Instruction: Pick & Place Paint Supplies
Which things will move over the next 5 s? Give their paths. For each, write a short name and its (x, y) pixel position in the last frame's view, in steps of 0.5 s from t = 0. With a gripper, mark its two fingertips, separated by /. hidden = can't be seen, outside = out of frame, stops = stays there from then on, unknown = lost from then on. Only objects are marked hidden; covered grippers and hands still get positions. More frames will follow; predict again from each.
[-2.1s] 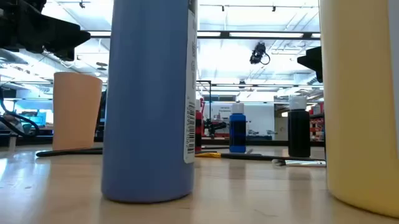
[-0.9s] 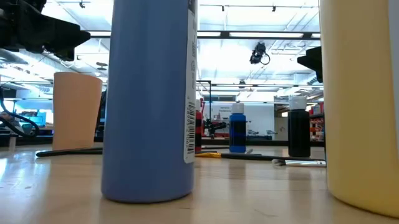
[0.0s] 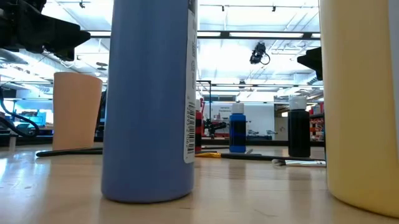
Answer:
large lavender-blue paint bottle: (151, 100) (151, 100) (151, 100) (151, 100) (151, 100) (151, 100) (155, 96) (174, 76) (185, 62) (166, 65) (149, 75)
robot's left gripper: (89, 36)/(79, 29) (90, 36)/(81, 29) (95, 20)/(91, 14) outside outside outside outside outside outside outside (147, 54)/(152, 53)
robot's right gripper: (305, 55)/(297, 61) (308, 15)/(299, 28) (300, 27)/(303, 35) outside/(282, 5) outside/(245, 0) (247, 3)/(242, 15) (247, 6)/(242, 18) (247, 5)/(242, 17) (247, 4)/(242, 16) stops

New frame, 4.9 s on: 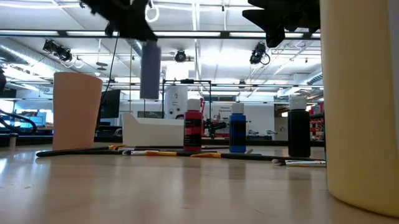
large lavender-blue paint bottle: (150, 68) (143, 99) (131, 115) (128, 117) stops
white plastic bin: (157, 131) (157, 131) (148, 131) stops
robot's left gripper: (151, 44)/(156, 42) (143, 73)/(148, 72) (133, 88)/(139, 88) (129, 92)/(136, 92) (130, 79)/(139, 79) (153, 38)/(153, 29) (154, 33)/(153, 22) (153, 33)/(150, 21) stops
robot's right gripper: (247, 2)/(242, 15) outside outside/(248, 2) outside/(248, 1) outside outside outside outside outside outside outside

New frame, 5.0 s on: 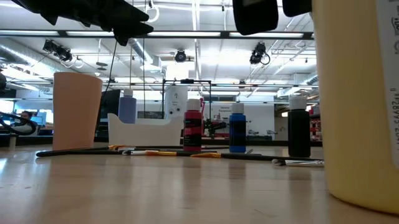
large yellow paint bottle: (360, 103) (228, 41) (175, 36) (163, 59) (156, 87) (150, 114) (150, 117) stops
robot's left gripper: (153, 30)/(149, 18) (154, 25)/(150, 13) (155, 16)/(151, 4) (154, 11)/(151, 2) (153, 20)/(151, 13) (153, 19)/(151, 13) (153, 20)/(151, 13) (145, 38)/(149, 37) (147, 62)/(152, 62) (156, 79)/(160, 77) (154, 98)/(159, 99)
robot's right gripper: outside outside outside (159, 41)/(163, 44) (142, 77)/(147, 79) (143, 89)/(147, 91) (142, 88)/(149, 92) (146, 63)/(154, 68) (190, 31)/(195, 36) (212, 46)/(216, 51) (219, 44)/(224, 49)

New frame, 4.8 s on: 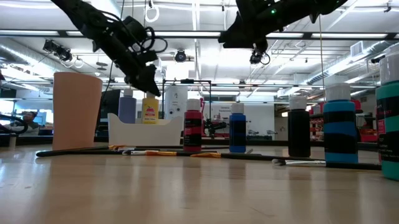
large lavender-blue paint bottle: (127, 118) (127, 118) (122, 118) stops
large yellow paint bottle: (150, 118) (150, 118) (139, 111) (137, 116) (135, 119) stops
robot's left gripper: (154, 96)/(159, 96) (154, 99)/(157, 99) (144, 90)/(148, 90) (140, 98)/(144, 99) (135, 98)/(141, 101) (140, 83)/(146, 85) (161, 66)/(163, 63) (163, 64)/(165, 61) (165, 61)/(167, 57) (168, 58)/(170, 53) (173, 51)/(174, 46)
robot's right gripper: (218, 42)/(223, 47) (219, 44)/(224, 49) (219, 44)/(224, 49) (219, 44)/(224, 49) (219, 44)/(224, 49) (219, 44)/(224, 50) (221, 28)/(218, 38) outside outside outside outside

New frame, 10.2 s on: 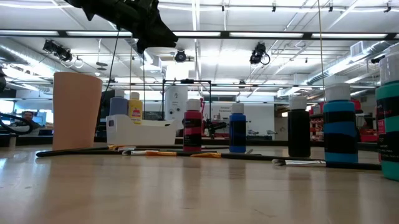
robot's left gripper: (176, 45)/(178, 40) (176, 45)/(178, 40) (176, 45)/(178, 40) (176, 45)/(178, 40) (176, 45)/(178, 40) (176, 45)/(178, 40) (176, 45)/(178, 40) (178, 37)/(180, 32) (177, 38)/(180, 33) (178, 35)/(181, 29) (178, 35)/(181, 30)

